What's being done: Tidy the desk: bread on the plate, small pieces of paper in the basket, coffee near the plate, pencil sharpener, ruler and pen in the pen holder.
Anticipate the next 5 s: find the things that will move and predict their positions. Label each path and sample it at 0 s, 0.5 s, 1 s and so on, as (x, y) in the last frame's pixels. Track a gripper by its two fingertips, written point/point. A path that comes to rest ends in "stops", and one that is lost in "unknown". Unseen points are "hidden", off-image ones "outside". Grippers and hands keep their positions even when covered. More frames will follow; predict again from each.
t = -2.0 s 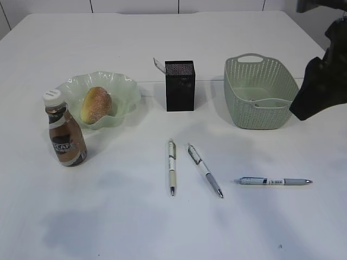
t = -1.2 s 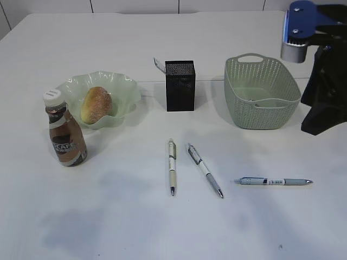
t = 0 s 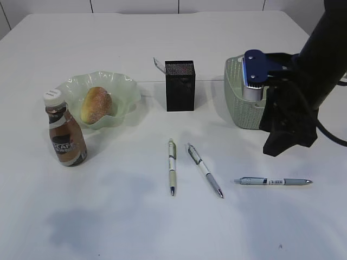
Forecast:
blue-grey pen: (274, 181) (274, 181) (274, 181) (274, 181) (274, 181) (274, 181) (266, 174) (257, 166) (248, 157) (190, 91) (173, 48)
robot's right gripper: (271, 151)/(267, 130) (272, 166)/(265, 146) (268, 178)/(261, 159) (267, 184)/(260, 165) (265, 183)/(259, 165) (265, 192)/(258, 173) (264, 194)/(258, 176) (263, 189)/(260, 183) (233, 157)/(233, 152) (182, 87)/(184, 83) (168, 26)/(172, 23)

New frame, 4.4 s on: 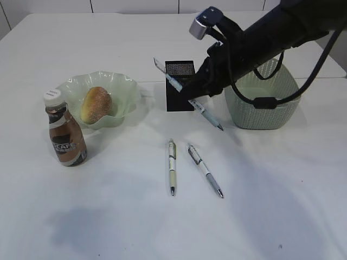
blue-grey pen: (194, 102) (173, 49) (172, 43) (170, 37) (172, 53) (185, 78) stops
robot's right gripper: (187, 98)/(189, 95) (169, 43)/(172, 40) (167, 34)/(171, 31) (165, 29)/(169, 25) (166, 44)/(169, 40) (163, 49)/(172, 38) (149, 26)/(159, 16) (134, 26)/(140, 18) (180, 105)/(185, 98) (226, 87)/(239, 83) (245, 13)/(263, 13)

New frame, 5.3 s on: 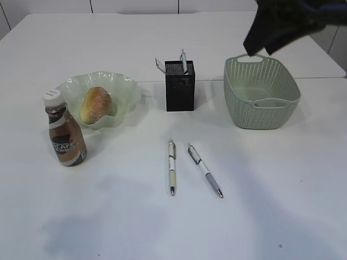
robot's right gripper: (251, 53)/(269, 53) (273, 126)/(291, 124) (254, 137)/(268, 134) (231, 166)/(245, 158) (244, 158)/(260, 152) (223, 154)/(238, 148) (194, 148)/(214, 139) (206, 136)/(225, 130) (193, 147)/(211, 141) (192, 160)/(209, 154) (192, 164)/(209, 158)

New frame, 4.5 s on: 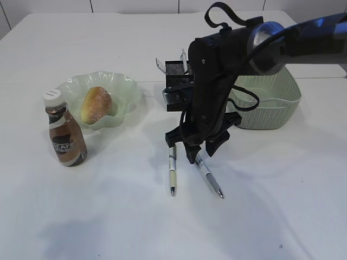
white pen with grey grip: (205, 170) (205, 170) (205, 170) (205, 170) (205, 170) (206, 170) (207, 171) (200, 164) (190, 108) (179, 53) (173, 23)
robot's right gripper: (192, 160)/(210, 153) (192, 164)/(209, 158) (187, 159)/(204, 153) (191, 163)/(206, 157) (192, 163)/(206, 157) (191, 166)/(205, 161) (196, 165)/(206, 161) (195, 161)/(199, 159) (184, 108)/(188, 107) (177, 40)/(182, 39) (165, 2)/(169, 0)

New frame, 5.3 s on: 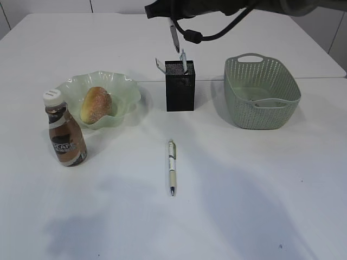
white pen with grey grip: (171, 22) (171, 25) (170, 37) (176, 62) (180, 80) (181, 81) (181, 81) (181, 81) (181, 81) (181, 81) hidden
robot's right gripper: (170, 6)/(174, 5) (168, 10)/(172, 9) (171, 29)/(174, 28) (175, 44)/(178, 43) (169, 51)/(185, 46) (183, 25)/(201, 20) (203, 17)/(223, 15) (204, 54)/(224, 55) (184, 88)/(203, 89) (175, 110)/(192, 111) (158, 117)/(174, 118)

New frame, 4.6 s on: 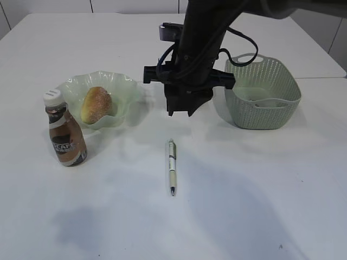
robot's right gripper: (173, 111)/(191, 111) (158, 120)/(174, 120) (161, 132)/(176, 132) (165, 137)/(180, 136) (165, 148)/(180, 147) (166, 151)/(181, 150) (167, 152)/(182, 151) (167, 152)/(182, 151) (167, 152)/(182, 151) (167, 155)/(181, 154) (168, 156)/(178, 155)

